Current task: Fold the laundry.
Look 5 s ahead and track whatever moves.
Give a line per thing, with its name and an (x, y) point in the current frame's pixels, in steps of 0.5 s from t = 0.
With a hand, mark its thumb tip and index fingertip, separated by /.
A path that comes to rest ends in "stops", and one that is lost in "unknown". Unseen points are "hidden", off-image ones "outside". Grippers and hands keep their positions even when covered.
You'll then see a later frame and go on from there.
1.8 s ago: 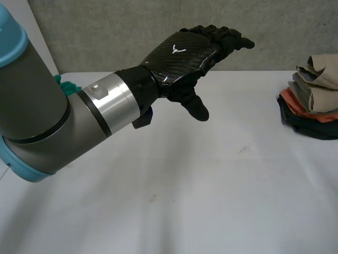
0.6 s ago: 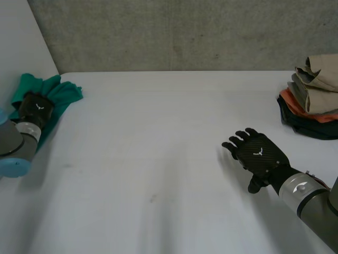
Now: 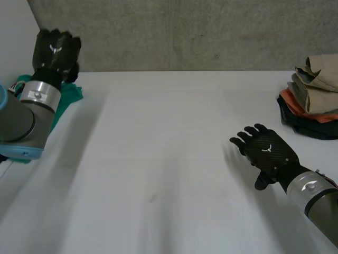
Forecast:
green towel: (41, 112) (41, 112) (40, 113) (101, 112) (157, 147) (159, 146) (162, 145) (164, 144) (165, 144) (166, 144) (175, 143)
left robot hand: (70, 79)/(78, 42) (50, 102)/(43, 84) (33, 108)/(34, 99) (161, 106)/(178, 71) (153, 122)/(168, 62) (132, 147)/(148, 93) (111, 171)/(127, 124) (90, 196)/(107, 156) (90, 188)/(102, 160) (92, 178)/(100, 156) (86, 157)/(93, 139)
right robot hand: (258, 187)/(231, 140) (260, 186)/(233, 139) (260, 188)/(233, 140) (269, 179)/(243, 131) (276, 167)/(250, 119) (269, 155)/(249, 118) (262, 143)/(249, 117) (256, 131)/(248, 116) (265, 139)/(257, 124) (265, 142)/(256, 128) (280, 133)/(270, 118)

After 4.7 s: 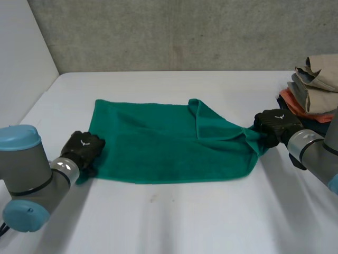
green towel: (166, 143) (180, 143) (194, 143) (180, 12) (192, 121) (192, 125) (191, 129) (199, 168) (204, 165) stops
left robot hand: (93, 174)/(99, 153) (82, 146)/(89, 130) (71, 117)/(78, 106) outside (91, 117)/(95, 106) (86, 120)/(89, 108) (80, 123)/(84, 111) (67, 178)/(76, 163) (89, 150)/(95, 138) (102, 140)/(114, 107) (109, 143)/(125, 100)
right robot hand: (265, 143)/(256, 129) (289, 126)/(280, 111) (314, 110)/(305, 93) outside (273, 130)/(266, 112) (269, 142)/(259, 126) (266, 153)/(252, 141) (316, 170)/(303, 156) (308, 151)/(299, 137) (304, 151)/(293, 119) (289, 147)/(280, 109)

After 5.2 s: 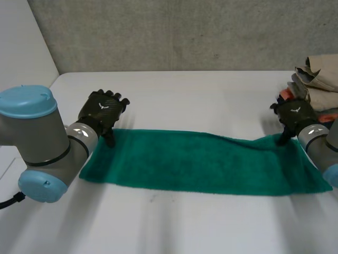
green towel: (204, 162) (217, 164) (230, 166) (231, 168) (192, 168) (187, 171) (178, 173) (170, 174) (169, 174) (168, 174) (166, 168)
left robot hand: (111, 145)/(127, 102) (114, 146)/(131, 102) (117, 147)/(135, 101) (118, 148)/(137, 100) (121, 147)/(139, 96) (146, 146)/(165, 91) (136, 142)/(150, 86) (132, 152)/(142, 96) (147, 200)/(158, 152) (163, 168)/(192, 120) (177, 154)/(216, 104)
right robot hand: (280, 143)/(272, 107) outside outside outside (171, 180)/(157, 160) (233, 190)/(205, 145) (212, 175)/(186, 126) (195, 169)/(172, 118) (203, 187)/(183, 144) (197, 201)/(171, 158) (182, 200)/(160, 169)

